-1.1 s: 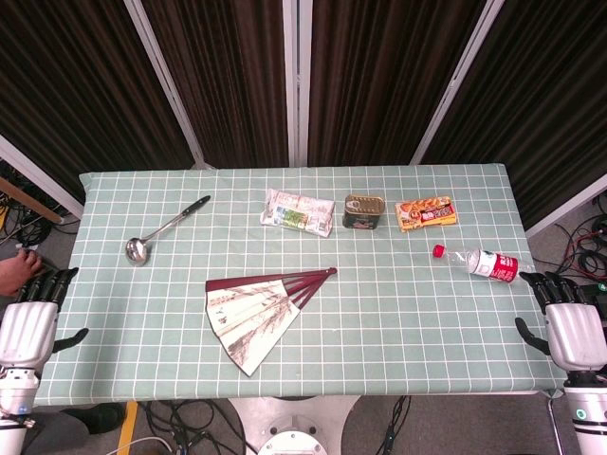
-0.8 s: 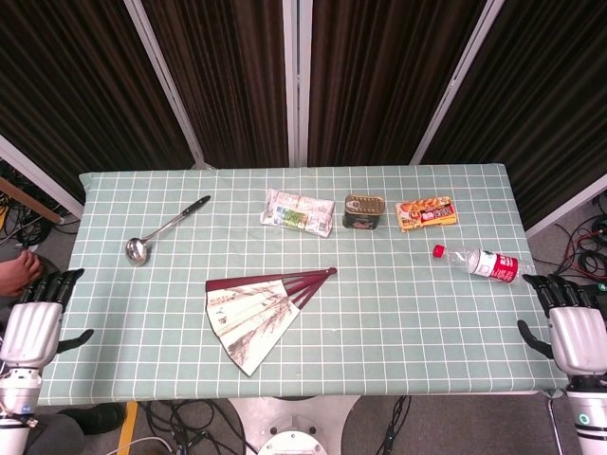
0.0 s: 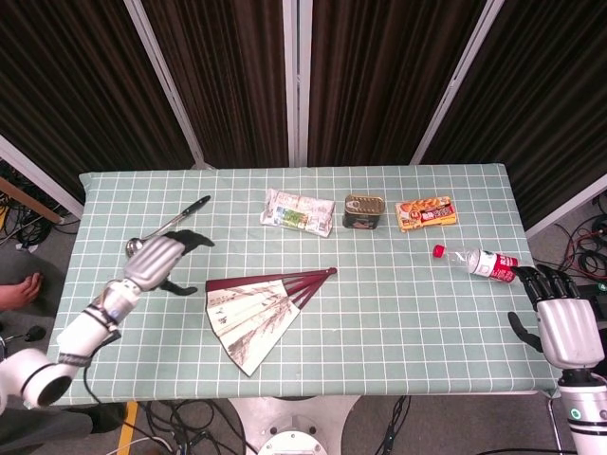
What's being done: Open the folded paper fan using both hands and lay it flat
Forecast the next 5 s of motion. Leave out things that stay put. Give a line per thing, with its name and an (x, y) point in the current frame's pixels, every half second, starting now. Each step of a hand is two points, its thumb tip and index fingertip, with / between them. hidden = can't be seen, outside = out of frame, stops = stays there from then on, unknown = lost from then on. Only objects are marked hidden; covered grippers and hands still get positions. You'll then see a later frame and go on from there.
paper folding fan with dark red ribs: (258, 313) (258, 313) (258, 313) (259, 314) (260, 317) (250, 305) (243, 287) (260, 291) (266, 293) (275, 282) (290, 268)
left robot hand: (196, 289)/(214, 245) (241, 284)/(260, 253) (258, 287)/(271, 263) (265, 290)/(276, 269) (268, 292)/(276, 277) (259, 281)/(261, 268) (248, 271)/(247, 259) (260, 278)/(256, 268) (268, 282)/(265, 271) (257, 282)/(256, 272) (240, 283)/(244, 274)
right robot hand: (510, 313)/(511, 268) (510, 315)/(512, 271) (507, 316)/(508, 272) (510, 316)/(513, 271) (515, 315)/(518, 272) (492, 323)/(491, 282) (423, 333)/(414, 300) (350, 325)/(337, 295) (319, 306)/(315, 282) (327, 280)/(325, 266) (354, 254)/(349, 246)

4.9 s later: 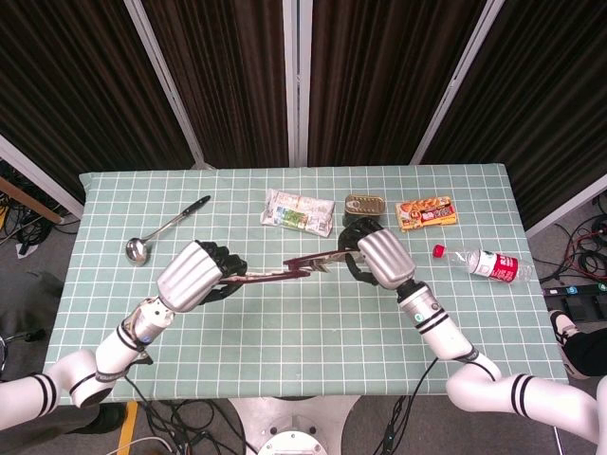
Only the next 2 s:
paper folding fan with dark red ribs: (289, 269) (294, 262) (302, 252) (302, 264) (294, 282)
left robot hand: (241, 282)/(243, 274) (235, 283)/(247, 272) (237, 282)/(250, 271) (245, 301)/(257, 290) (256, 315)/(275, 290)
right robot hand: (347, 256)/(341, 248) (383, 246)/(377, 237) (396, 246)/(391, 235) (399, 269)/(395, 256) (405, 290)/(392, 262)

